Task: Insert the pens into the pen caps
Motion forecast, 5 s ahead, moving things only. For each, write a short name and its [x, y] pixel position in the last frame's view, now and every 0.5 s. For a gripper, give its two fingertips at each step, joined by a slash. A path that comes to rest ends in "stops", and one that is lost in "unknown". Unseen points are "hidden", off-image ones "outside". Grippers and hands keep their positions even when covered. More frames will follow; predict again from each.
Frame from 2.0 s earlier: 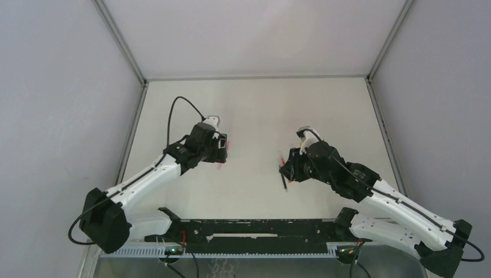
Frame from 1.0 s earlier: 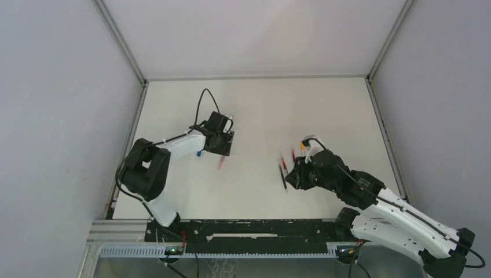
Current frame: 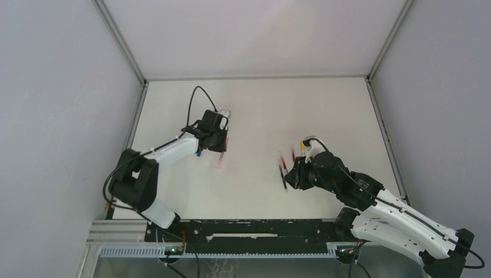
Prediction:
pink highlighter pen: [225, 150] [230, 149] [236, 148] [239, 148] [238, 150] [238, 153] [242, 153] [240, 153] [231, 145] [226, 139] [226, 140]
translucent pink pen cap: [220, 163] [228, 166] [237, 169] [240, 171] [240, 174] [241, 176] [244, 177] [242, 176] [235, 167] [229, 161] [229, 161]
robot's left gripper: [224, 149]/[225, 149] [237, 131]/[238, 132] [240, 145]/[240, 146] [241, 147]/[241, 148] [244, 148]/[245, 156] [244, 151]/[245, 156] [243, 151]/[244, 158] [247, 155]/[247, 156] [242, 151]/[242, 151] [231, 139]/[231, 139] [231, 140]/[231, 140]
robot's right gripper: [285, 177]/[290, 176] [261, 168]/[266, 164] [246, 164]/[250, 155] [233, 161]/[235, 158] [234, 161]/[234, 161] [234, 165]/[234, 165] [238, 164]/[238, 164] [237, 166]/[237, 166] [239, 167]/[245, 159] [231, 169]/[239, 161] [229, 162]/[234, 157]

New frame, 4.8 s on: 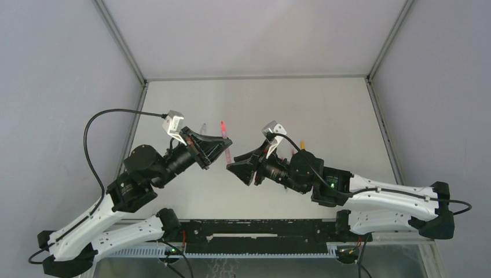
pink highlighter pen: [226, 140] [226, 140] [227, 140] [220, 140] [215, 140] [227, 151] [236, 159] [246, 173] [250, 176] [253, 177] [254, 177]
translucent pink pen cap: [229, 161] [229, 161] [230, 161] [226, 179] [239, 184] [266, 161] [276, 141] [283, 137] [276, 143] [268, 149] [267, 151]
robot's left gripper: [231, 140]/[231, 140] [232, 140]/[232, 140] [233, 141]/[233, 141] [227, 142]/[227, 142] [216, 137]/[216, 137] [232, 153]/[232, 153] [242, 162]/[242, 162] [251, 177]/[251, 177] [256, 181]/[256, 181] stops
robot's right gripper: [228, 164]/[235, 158] [227, 162]/[232, 157] [228, 160]/[229, 158] [225, 174]/[225, 174] [237, 191]/[237, 191] [265, 157]/[265, 157] [274, 135]/[274, 135] [282, 133]/[282, 133] [266, 145]/[266, 145] [263, 150]/[263, 150] [262, 151]/[262, 151]

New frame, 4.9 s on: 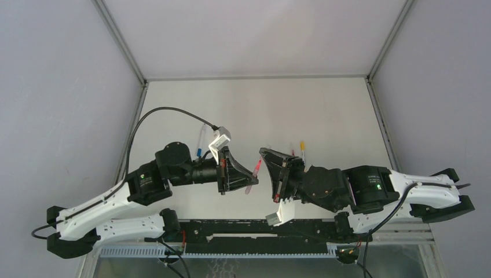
pink highlighter pen: [254, 177] [255, 177] [255, 177] [254, 179] [251, 182] [244, 193] [235, 209] [240, 202] [247, 189] [244, 173] [234, 158]
translucent pink pen cap: [267, 151] [266, 152] [265, 155] [262, 162] [259, 166] [253, 177] [246, 193] [250, 187] [255, 174] [248, 158] [234, 143]
robot's left gripper: [258, 180]/[258, 180] [258, 180]/[258, 180] [258, 180]/[258, 180] [258, 181]/[258, 181] [256, 181]/[256, 181] [248, 192]/[248, 192] [240, 208]/[240, 208] [245, 202]/[245, 202] [251, 193]/[251, 193] [254, 179]/[254, 179] [237, 155]/[237, 155]
robot's right gripper: [262, 151]/[262, 151] [262, 152]/[262, 152] [261, 155]/[261, 155] [259, 159]/[259, 159] [257, 165]/[257, 165] [248, 180]/[248, 180] [241, 198]/[241, 198] [246, 190]/[246, 190] [251, 182]/[249, 182] [255, 181]/[251, 182] [256, 180]/[257, 175]

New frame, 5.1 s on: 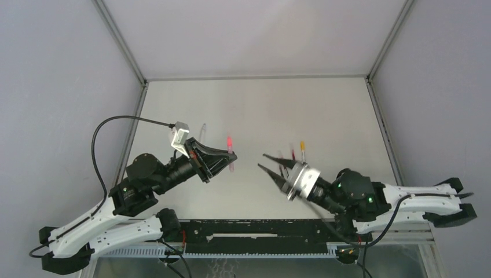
pink highlighter pen: [230, 154] [233, 154] [235, 156] [235, 163] [235, 171] [234, 179] [241, 167] [245, 166] [256, 169] [269, 172] [279, 175]
translucent pink pen cap: [229, 140] [233, 139] [235, 142] [236, 149] [237, 156] [238, 163] [242, 152] [247, 152] [255, 157] [267, 161] [277, 164]
robot's left gripper: [236, 154]/[236, 154] [239, 154]/[239, 154] [241, 157]/[241, 157] [243, 158]/[243, 158] [240, 170]/[240, 170] [239, 178]/[239, 178] [246, 164]/[246, 164] [248, 163]/[248, 163] [256, 170]/[256, 170] [275, 170]/[276, 170] [270, 178]/[275, 177]
robot's right gripper: [259, 162]/[263, 154] [239, 137]/[244, 132] [233, 145]/[239, 141] [237, 140]/[237, 140] [234, 158]/[234, 158] [236, 166]/[236, 166] [244, 164]/[247, 162] [272, 155]/[278, 152] [279, 160]/[287, 159] [287, 163]/[294, 163] [293, 165]/[300, 165]

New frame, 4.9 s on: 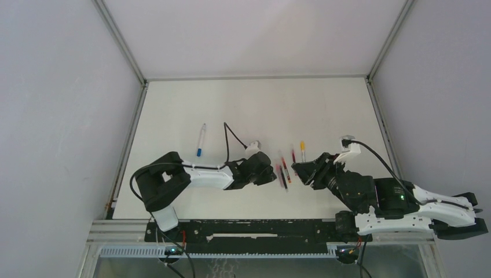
white marker with blue tip: [202, 138] hidden [202, 138] [202, 138] [202, 138] [202, 138] [201, 138] [207, 140] [223, 144] [224, 143] [227, 139]
blue marker cap: [199, 153] hidden [199, 153] [199, 153] [199, 153] [199, 153] [198, 153] [203, 154] [217, 158] [218, 157] [223, 154]
robot's left gripper: [271, 178]/[275, 176] [264, 168]/[269, 166] [187, 147]/[199, 142] [187, 138]/[200, 137] [193, 139]/[204, 139] [195, 142]/[203, 142] [197, 141]/[202, 141] [204, 142]/[207, 142] [222, 148]/[225, 149] [221, 147]/[225, 148] [227, 141]/[229, 142]

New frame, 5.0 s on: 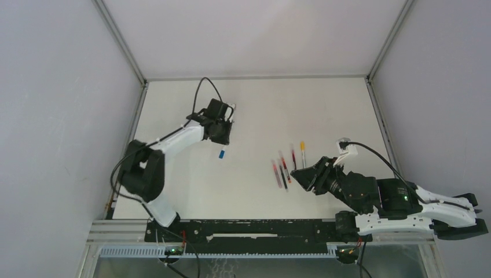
white marker with blue tip: [226, 139] [237, 133] [247, 143] [252, 149] [252, 153] [252, 154] [250, 153] [247, 150] [246, 150] [241, 146] [232, 138]
blue marker cap: [222, 154] [241, 156] [251, 169] [255, 176] [255, 180] [255, 181] [255, 180] [252, 177] [252, 177] [249, 184] [245, 199]
robot's left gripper: [226, 143]/[228, 143] [240, 135]/[241, 136] [250, 149]/[250, 151] [254, 155]/[255, 157] [256, 155]/[257, 160] [259, 155]/[259, 157] [258, 156]/[259, 157] [254, 151]/[255, 153] [254, 151]/[255, 153] [254, 151]/[254, 152] [251, 154]/[252, 155]
robot's right gripper: [292, 172]/[298, 172] [272, 170]/[280, 167] [249, 168]/[259, 159] [250, 167]/[255, 162] [252, 165]/[252, 165] [252, 166]/[252, 166] [252, 169]/[257, 164] [250, 175]/[256, 168] [245, 176]/[250, 171] [249, 173]/[249, 173] [243, 182]/[243, 182]

